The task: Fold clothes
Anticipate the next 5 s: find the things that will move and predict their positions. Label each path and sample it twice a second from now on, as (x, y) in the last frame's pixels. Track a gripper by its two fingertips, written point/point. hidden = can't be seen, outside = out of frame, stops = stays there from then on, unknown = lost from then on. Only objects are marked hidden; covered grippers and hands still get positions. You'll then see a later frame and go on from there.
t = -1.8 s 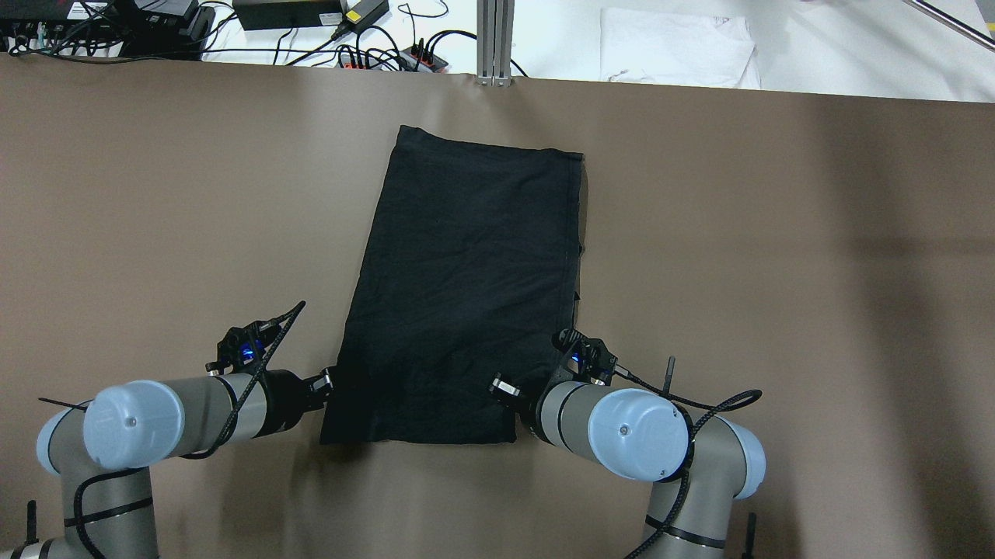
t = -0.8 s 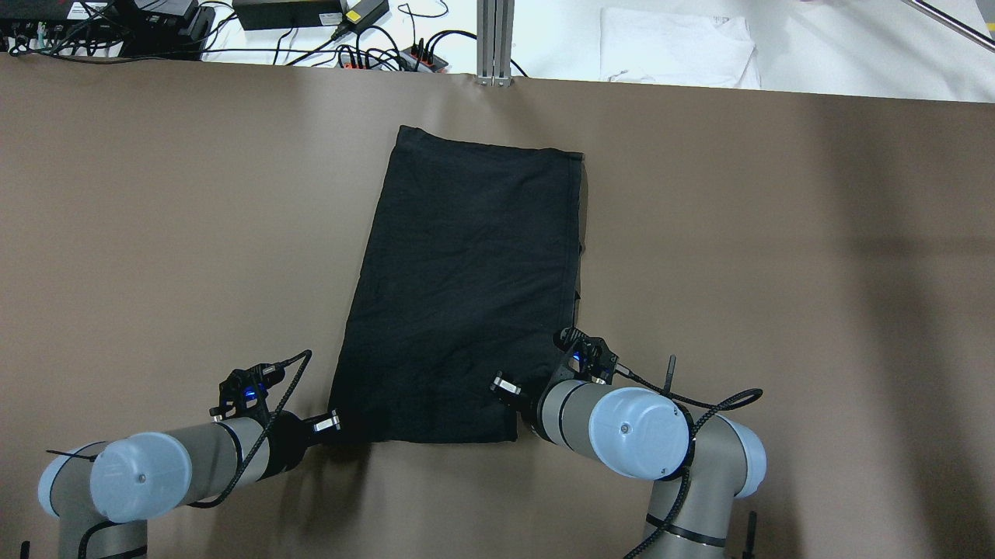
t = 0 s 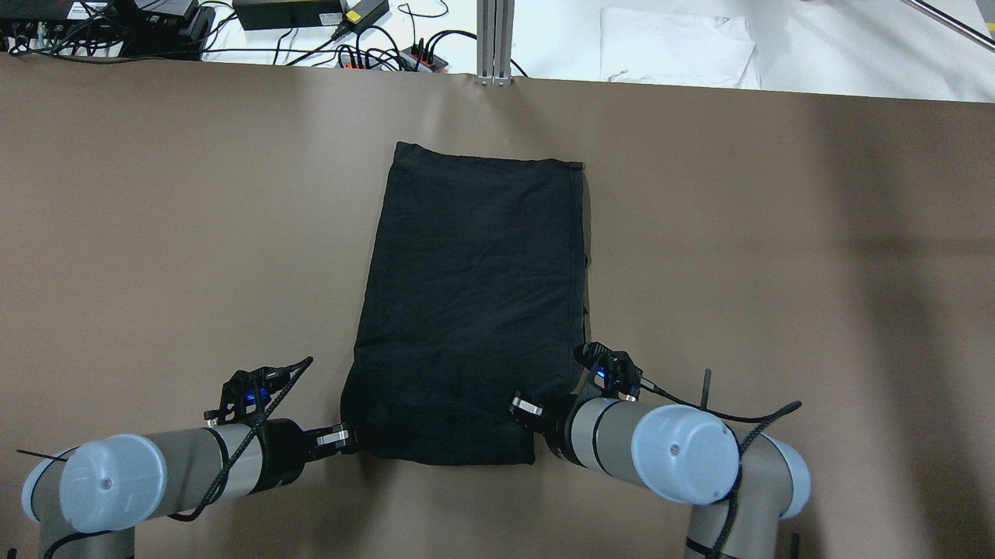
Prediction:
black garment: (474, 311) (501, 373) (504, 374) (507, 338) (510, 323) (511, 311) (511, 304) (515, 299) stops
robot's left gripper: (363, 434)/(364, 434) (371, 454)/(372, 454) (365, 460)/(366, 460) (364, 384)/(365, 383) (413, 296)/(415, 295) (413, 261)/(414, 260) (419, 254)/(421, 253) (426, 240)/(427, 239) (420, 242)/(421, 241) (419, 242)/(420, 242) (428, 238)/(429, 237)
robot's right gripper: (518, 412)/(522, 414) (524, 498)/(529, 500) (524, 488)/(528, 490) (549, 431)/(553, 433) (572, 383)/(576, 386) (577, 321)/(580, 323) (571, 297)/(574, 300) (583, 289)/(586, 291) (581, 288)/(584, 290) (584, 284)/(587, 287) (573, 276)/(577, 278)

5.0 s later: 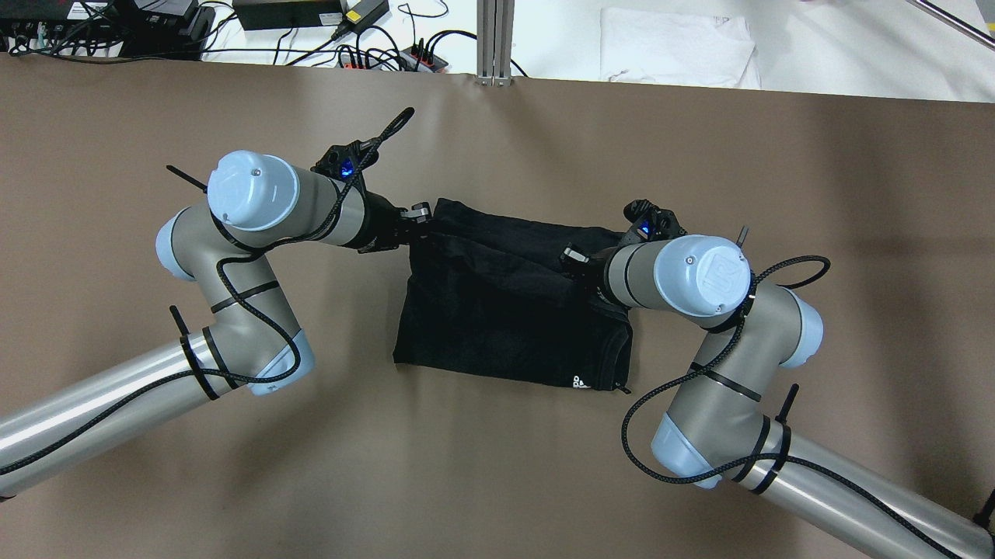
robot's left gripper: (428, 238)/(429, 237) (425, 231)/(426, 231) (431, 224)/(433, 223) (439, 219)/(446, 215) (425, 214)/(467, 195) (374, 171)/(420, 147) (316, 154)/(363, 134) (313, 155)/(359, 135) (316, 156)/(362, 136) (320, 154)/(366, 133) (226, 98)/(275, 84)
robot's right gripper: (573, 276)/(576, 278) (580, 273)/(583, 275) (590, 267)/(593, 270) (589, 263)/(593, 266) (576, 248)/(612, 276) (536, 250)/(579, 282) (501, 266)/(547, 295) (520, 248)/(566, 269) (564, 213)/(611, 227) (591, 185)/(639, 196) (622, 156)/(675, 162)

